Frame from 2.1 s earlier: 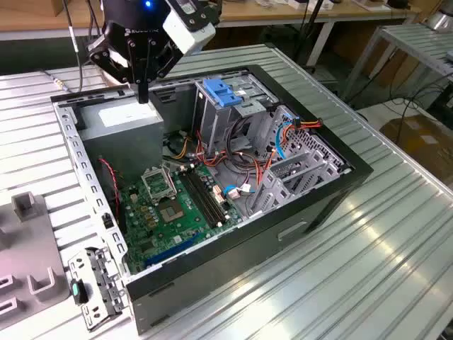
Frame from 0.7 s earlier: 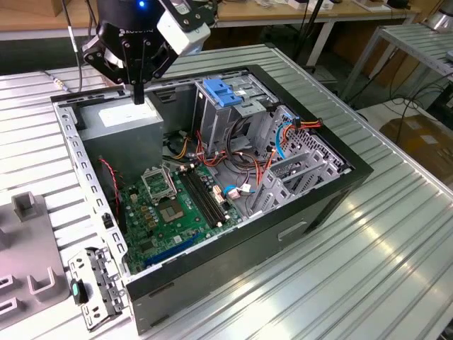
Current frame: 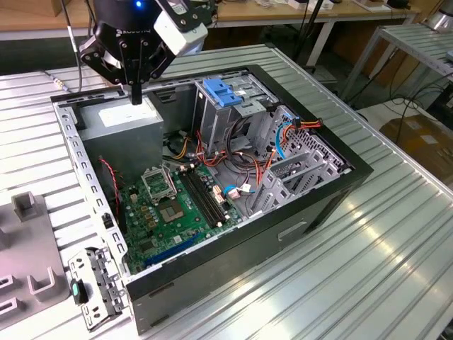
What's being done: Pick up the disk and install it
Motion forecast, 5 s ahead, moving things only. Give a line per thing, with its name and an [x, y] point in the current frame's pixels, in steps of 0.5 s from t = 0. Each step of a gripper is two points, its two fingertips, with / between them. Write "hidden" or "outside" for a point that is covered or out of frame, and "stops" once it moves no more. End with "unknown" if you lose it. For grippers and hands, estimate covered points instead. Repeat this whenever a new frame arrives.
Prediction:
gripper: [138, 103]/[137, 103] [137, 103]/[137, 103] [136, 103]/[135, 103] [135, 103]/[134, 104] [134, 104]/[133, 104] [133, 104]/[132, 104] [132, 104]/[131, 104] [130, 105]/[129, 105] [128, 105]/[128, 105] [118, 104]/[118, 104] [107, 101]/[106, 101]

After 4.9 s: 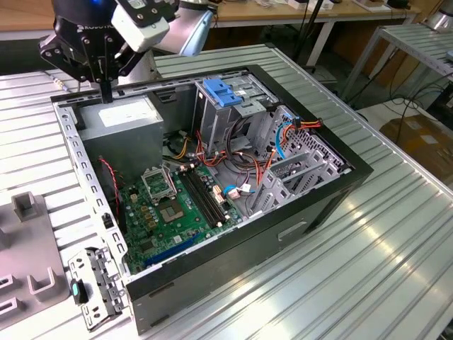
gripper: [107, 101]/[106, 101] [107, 101]/[106, 101] [102, 102]/[102, 102] [90, 104]/[90, 104] [80, 106]/[79, 106] [71, 108]/[71, 108] [62, 109]/[61, 110] [51, 111]/[51, 111] [40, 114]/[39, 114] [28, 116]/[28, 116] [17, 118]/[16, 118]

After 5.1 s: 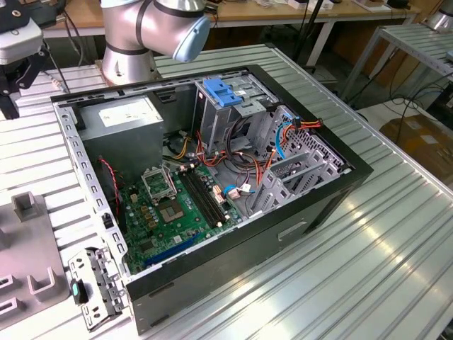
gripper: [15, 118]/[14, 118] [4, 120]/[3, 121] outside outside outside outside outside outside outside outside outside

